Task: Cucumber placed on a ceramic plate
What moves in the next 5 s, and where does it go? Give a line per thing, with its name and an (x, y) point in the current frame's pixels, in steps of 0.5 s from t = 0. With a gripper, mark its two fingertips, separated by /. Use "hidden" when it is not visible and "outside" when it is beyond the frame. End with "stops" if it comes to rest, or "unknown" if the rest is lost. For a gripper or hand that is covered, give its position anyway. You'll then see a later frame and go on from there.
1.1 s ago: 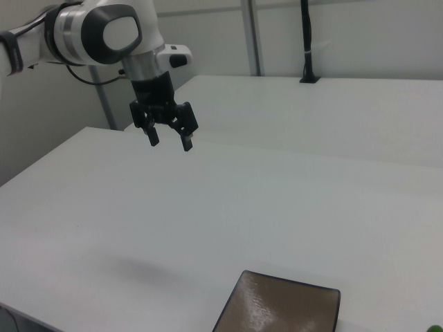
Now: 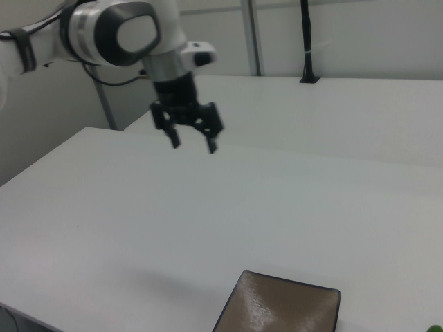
green cucumber: (435, 329) (435, 329) (435, 329) hidden hidden hidden hidden hidden (367, 304) (317, 308) (279, 312)
gripper: (218, 152)/(184, 147) (291, 187)/(248, 183) (360, 243)/(310, 239) (418, 297)/(364, 289) outside outside outside outside (384, 279)/(359, 273) (318, 296)/(296, 289) (299, 314)/(270, 303)

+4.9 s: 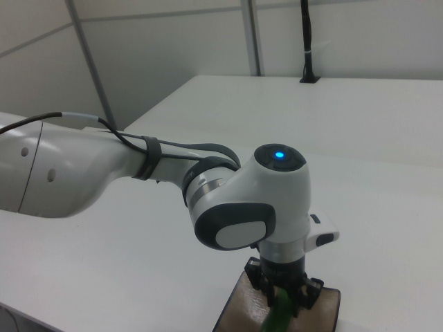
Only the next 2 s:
gripper: (297, 313)/(274, 304) (308, 308)/(265, 292) (275, 234)/(237, 214) (206, 177)/(173, 156) (178, 145)/(149, 136)

